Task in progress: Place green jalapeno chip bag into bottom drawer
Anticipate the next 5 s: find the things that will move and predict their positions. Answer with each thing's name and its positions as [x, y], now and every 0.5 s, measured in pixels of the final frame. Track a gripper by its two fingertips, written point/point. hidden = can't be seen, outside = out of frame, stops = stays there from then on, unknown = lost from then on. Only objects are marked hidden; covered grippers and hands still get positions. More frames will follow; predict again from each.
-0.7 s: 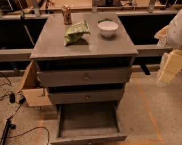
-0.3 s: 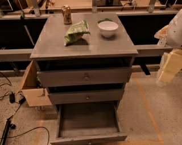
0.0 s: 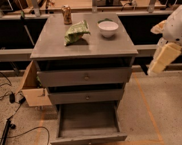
green jalapeno chip bag: [76, 33] [76, 33] [76, 33] [76, 33] [76, 33] [76, 33] [72, 34] [64, 35] [60, 36] [61, 36] [69, 38]
robot gripper: [152, 75]/[150, 69] [131, 48]/[132, 44] [114, 36]/[115, 32] [98, 31]/[99, 27] [81, 25]/[82, 23] [73, 27]/[75, 24] [68, 27]/[71, 23] [64, 25]/[66, 23] [62, 25]/[63, 23] [64, 25]/[64, 23] [71, 25]/[71, 23]

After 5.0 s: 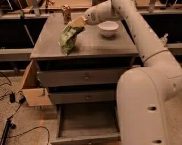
green jalapeno chip bag: [69, 38] [78, 39] [82, 51] [83, 68] [85, 85] [85, 94] [85, 103] [85, 111] [86, 118] [86, 119] [87, 123]
robot gripper: [71, 25]/[71, 23] [78, 23]/[78, 21] [81, 34]/[81, 32] [82, 52]/[82, 50] [84, 70]/[84, 68] [84, 81]/[84, 79] [85, 92]/[85, 91] [85, 102]/[86, 101] [85, 110]/[85, 108] [84, 112]/[85, 110] [85, 115]/[86, 113]

